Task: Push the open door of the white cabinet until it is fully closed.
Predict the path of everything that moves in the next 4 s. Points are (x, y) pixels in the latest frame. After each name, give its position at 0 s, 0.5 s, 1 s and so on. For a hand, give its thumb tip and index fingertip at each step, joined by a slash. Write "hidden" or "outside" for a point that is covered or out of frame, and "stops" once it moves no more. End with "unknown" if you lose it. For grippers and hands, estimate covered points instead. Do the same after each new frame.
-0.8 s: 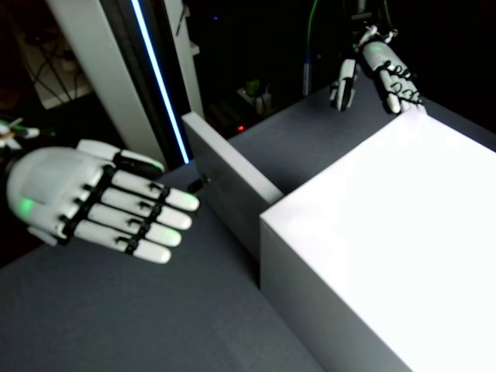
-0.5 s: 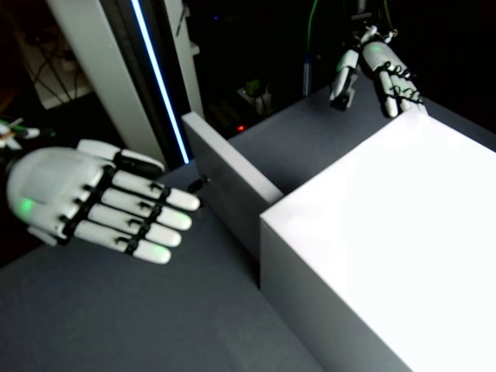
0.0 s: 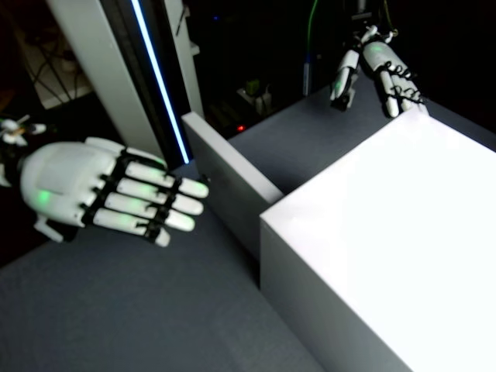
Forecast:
white cabinet door with black knob: (232, 188) (246, 181) (260, 174) (281, 170) (299, 169) (322, 171) hidden hidden hidden
left robot hand: (166, 166)/(207, 191) (183, 159)/(226, 177) (201, 152)/(244, 162) (222, 147)/(263, 151) (246, 144)/(284, 143) (268, 140)/(307, 136) (280, 144)/(323, 141) (283, 150)/(328, 149) (257, 136)/(307, 133)
right robot hand: (338, 109)/(394, 116) (339, 109)/(396, 115) (339, 109)/(398, 114) (340, 108)/(400, 112) (342, 108)/(402, 110) (342, 108)/(405, 109) (343, 109)/(406, 109) stops

